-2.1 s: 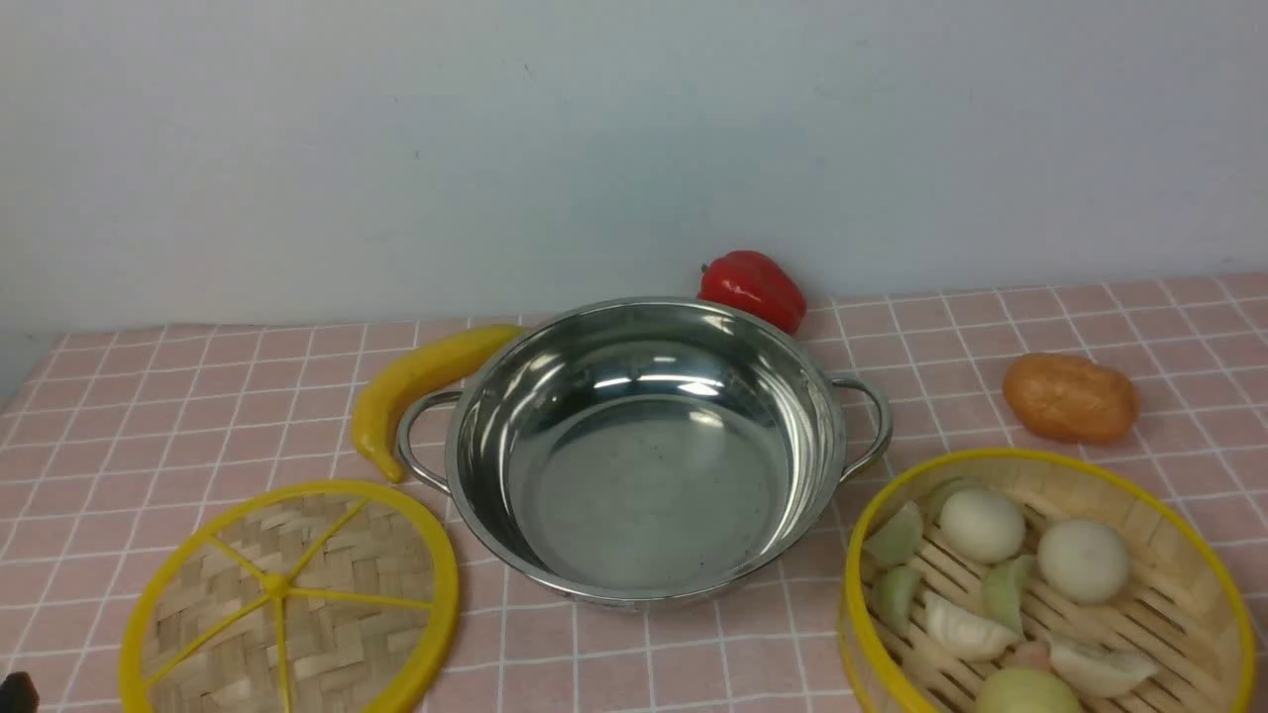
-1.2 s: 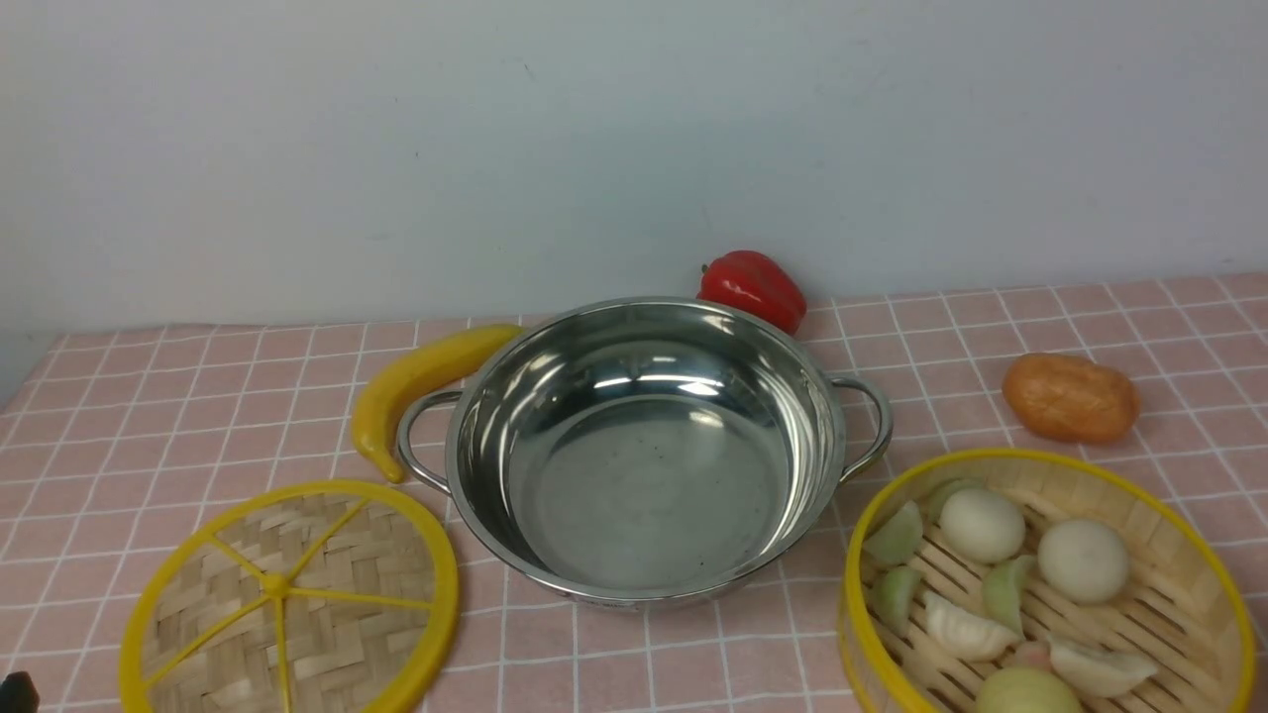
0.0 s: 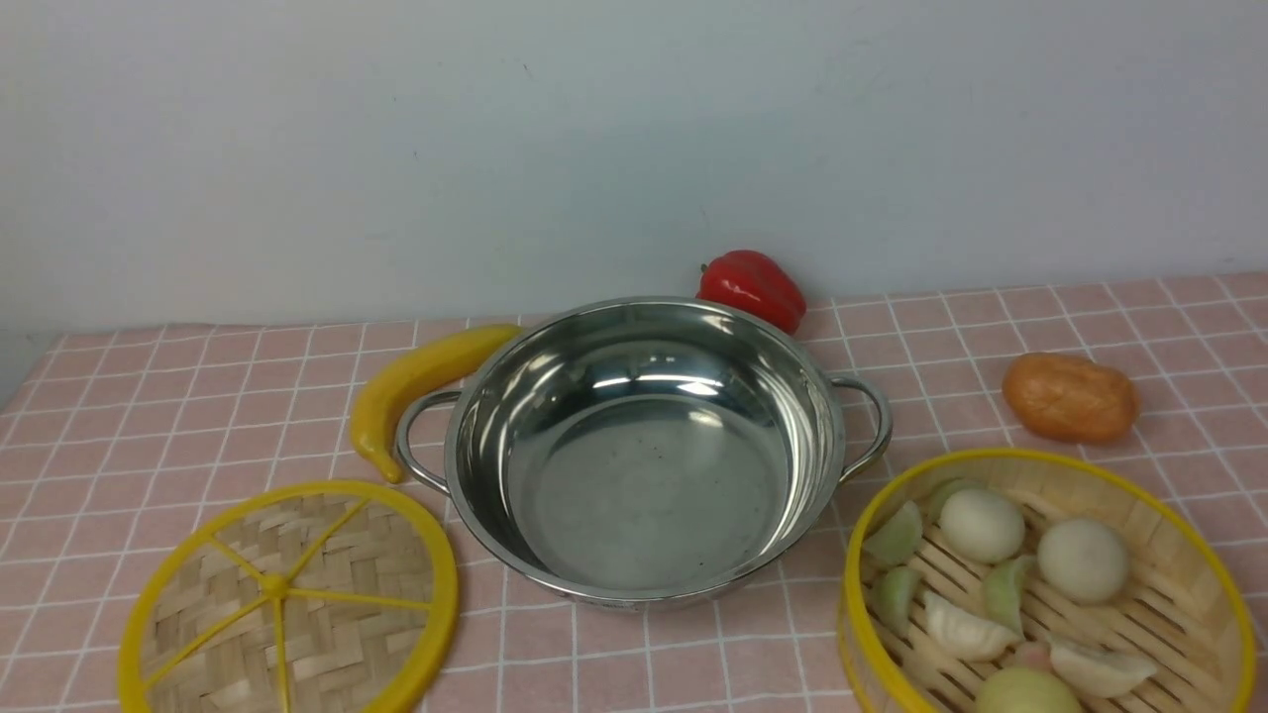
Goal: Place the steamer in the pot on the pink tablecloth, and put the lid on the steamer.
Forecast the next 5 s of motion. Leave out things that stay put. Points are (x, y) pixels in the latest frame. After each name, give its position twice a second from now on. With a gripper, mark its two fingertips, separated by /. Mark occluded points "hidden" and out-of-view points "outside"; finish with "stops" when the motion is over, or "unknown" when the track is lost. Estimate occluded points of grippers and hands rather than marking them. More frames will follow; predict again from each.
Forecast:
bamboo steamer with yellow rim: (1046, 602) (1046, 602) (1046, 602) (1046, 602) (1046, 602) (1060, 624) (880, 505) (700, 386) (630, 406) (650, 444) (648, 446)
robot's left gripper: outside outside outside/(54, 682) (67, 698)/(123, 686) (95, 680)/(149, 670) (96, 680)/(149, 670) (96, 680)/(149, 670) (96, 680)/(149, 670) (96, 668)/(150, 658) stops
robot's right gripper: outside outside outside outside (1209, 613)/(1252, 620) (1237, 652)/(1248, 654) outside (865, 301)/(874, 300) (762, 338)/(770, 336) (776, 384)/(783, 382) (765, 384)/(781, 380)

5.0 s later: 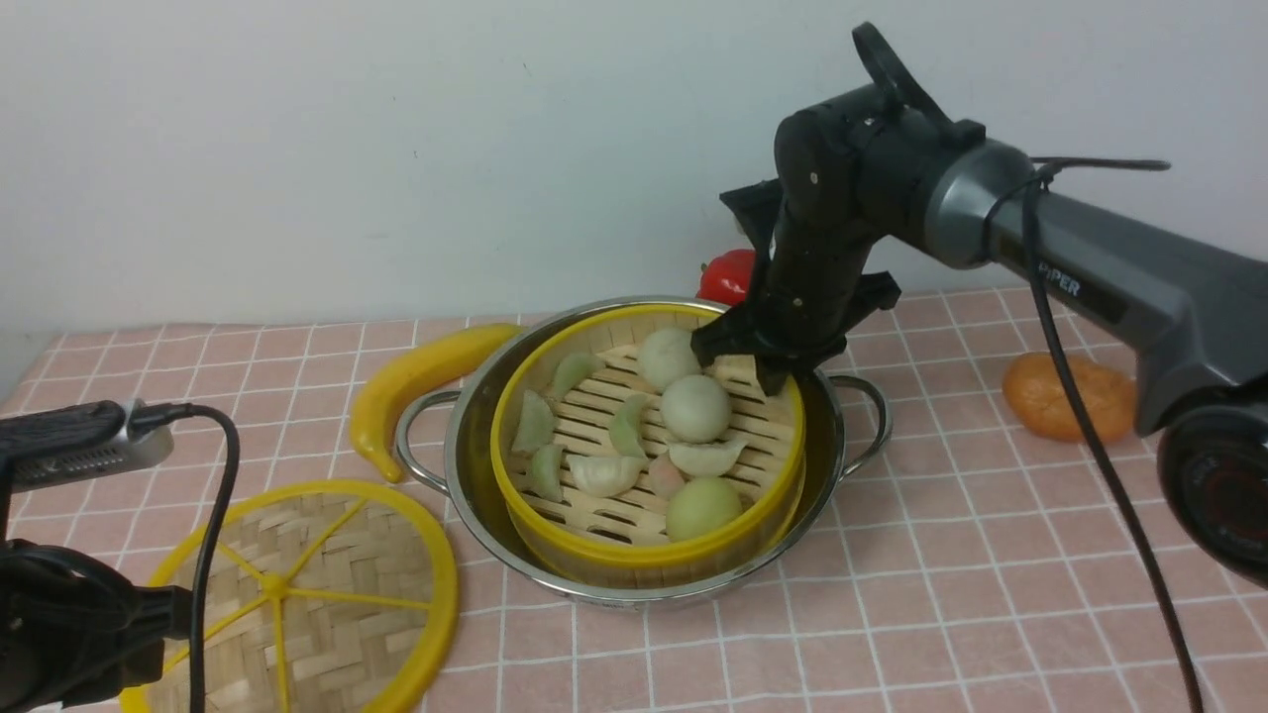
woven lid with yellow rim: (289, 608) (289, 608) (289, 608) (289, 608) (289, 608) (289, 608) (287, 610) (230, 519) (273, 388) (579, 408) (638, 407)
robot's left gripper: (98, 667)/(151, 657) (98, 667)/(152, 657) (108, 624)/(160, 613) (186, 624)/(230, 610) (256, 504)/(300, 500) (235, 568)/(279, 566) (257, 588)/(298, 587) (210, 564)/(234, 566) (326, 243)/(351, 248) (623, 362)/(644, 371) (631, 361)/(651, 370)
robot's right gripper: (765, 384)/(781, 380) (745, 373)/(782, 364) (736, 178)/(780, 170) outside outside outside outside outside outside stops

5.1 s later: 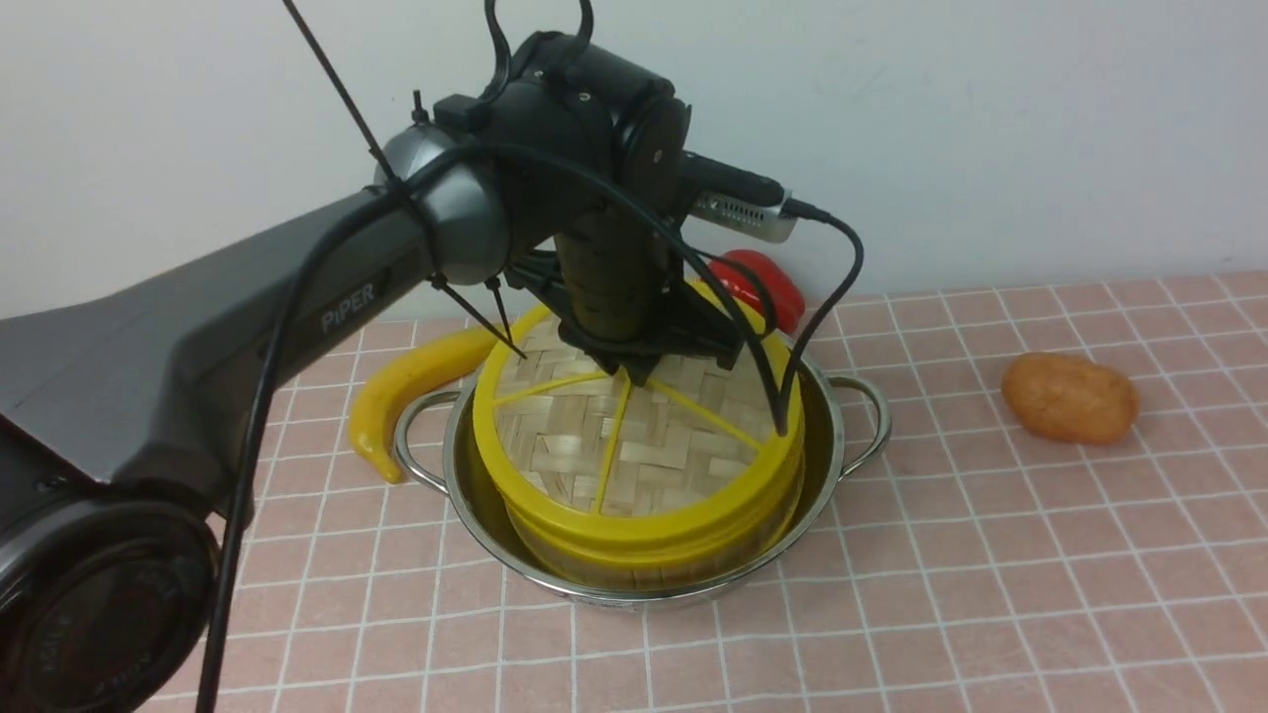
robot's left gripper: (623, 359)/(643, 367) (622, 360)/(642, 368) (628, 361)/(648, 368) (629, 372)/(649, 379) (629, 378)/(648, 385) (624, 374)/(652, 384) (550, 33)/(640, 58) outside (329, 414)/(390, 438) (352, 517)/(352, 517) (343, 512)/(344, 512)

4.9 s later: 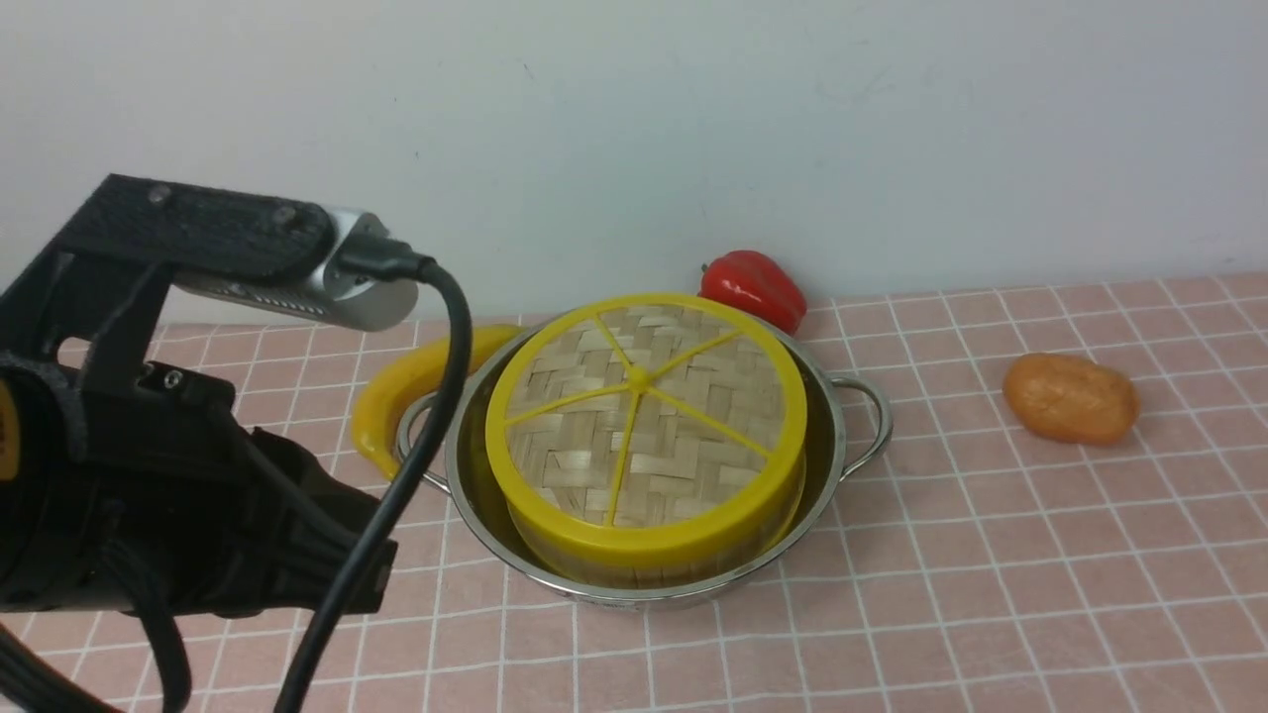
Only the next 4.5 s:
robot's left gripper: (353, 517)/(354, 517) (56, 312)/(69, 314) outside/(18, 646) outside/(17, 646) outside/(20, 646) outside/(23, 646) outside/(27, 646) stops

